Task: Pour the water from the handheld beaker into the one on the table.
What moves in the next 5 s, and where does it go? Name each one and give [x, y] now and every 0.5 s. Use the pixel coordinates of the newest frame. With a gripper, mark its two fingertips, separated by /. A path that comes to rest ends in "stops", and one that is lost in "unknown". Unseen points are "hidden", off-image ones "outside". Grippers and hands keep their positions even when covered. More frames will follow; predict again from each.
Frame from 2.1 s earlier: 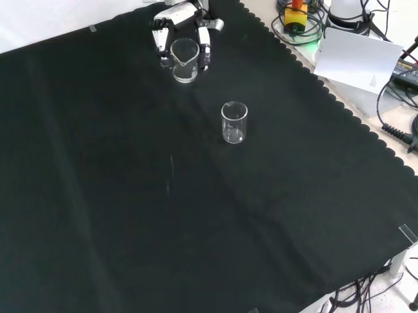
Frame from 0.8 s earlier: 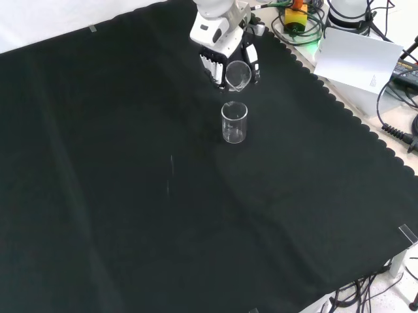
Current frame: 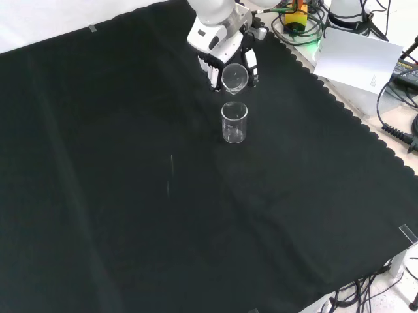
clear glass beaker: [234, 78] [232, 83] [237, 90] [236, 89] [236, 88] [236, 87] [238, 88] stops
white and black robot gripper: [216, 89]/[253, 83] [215, 94]/[251, 86] [218, 101]/[254, 90] [217, 101]/[254, 88] [217, 101]/[254, 88] [217, 100]/[254, 87] [219, 100]/[255, 87] stops

